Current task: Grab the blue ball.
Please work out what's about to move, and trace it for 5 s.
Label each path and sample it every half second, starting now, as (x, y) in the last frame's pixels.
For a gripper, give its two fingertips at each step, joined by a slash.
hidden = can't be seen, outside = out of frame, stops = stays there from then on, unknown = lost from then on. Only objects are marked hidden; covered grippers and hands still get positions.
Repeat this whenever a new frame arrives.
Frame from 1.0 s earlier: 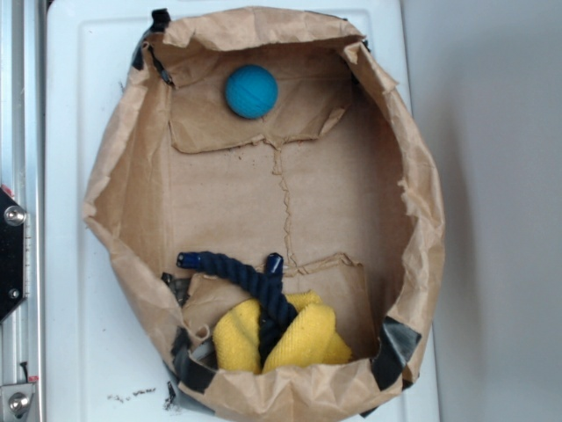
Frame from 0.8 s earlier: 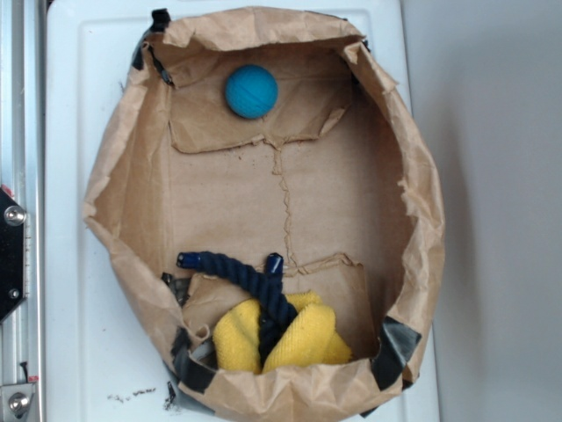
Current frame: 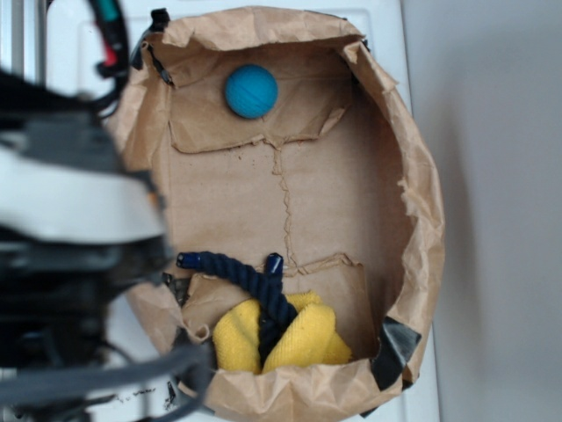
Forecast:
blue ball: (251, 91) (251, 91) (251, 91) (251, 91) (251, 91) (251, 91) (251, 91) (251, 91) (251, 91) (252, 87) (263, 80)
black robot gripper: (92, 167)/(92, 352) (233, 146)/(256, 296) (220, 130)/(327, 214) (225, 133)/(333, 212) (243, 164)/(352, 215) (244, 181)/(350, 211) (233, 185)/(338, 204) (196, 137)/(301, 164) (189, 114)/(297, 136) (213, 101)/(311, 114) (229, 91)/(313, 95)

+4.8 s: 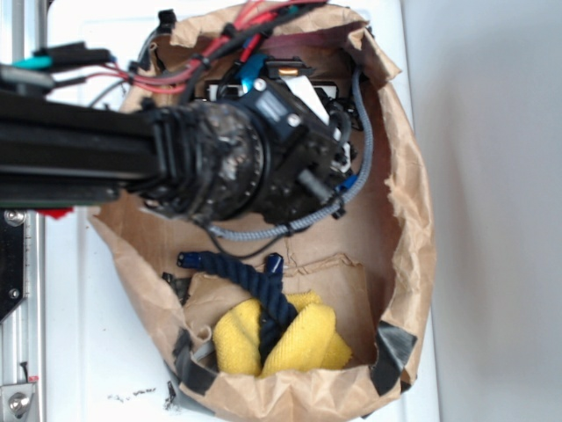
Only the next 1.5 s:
black robot gripper: (228, 91)/(318, 95) (230, 91)/(305, 95) (241, 127)/(301, 143) (236, 178)/(289, 212)

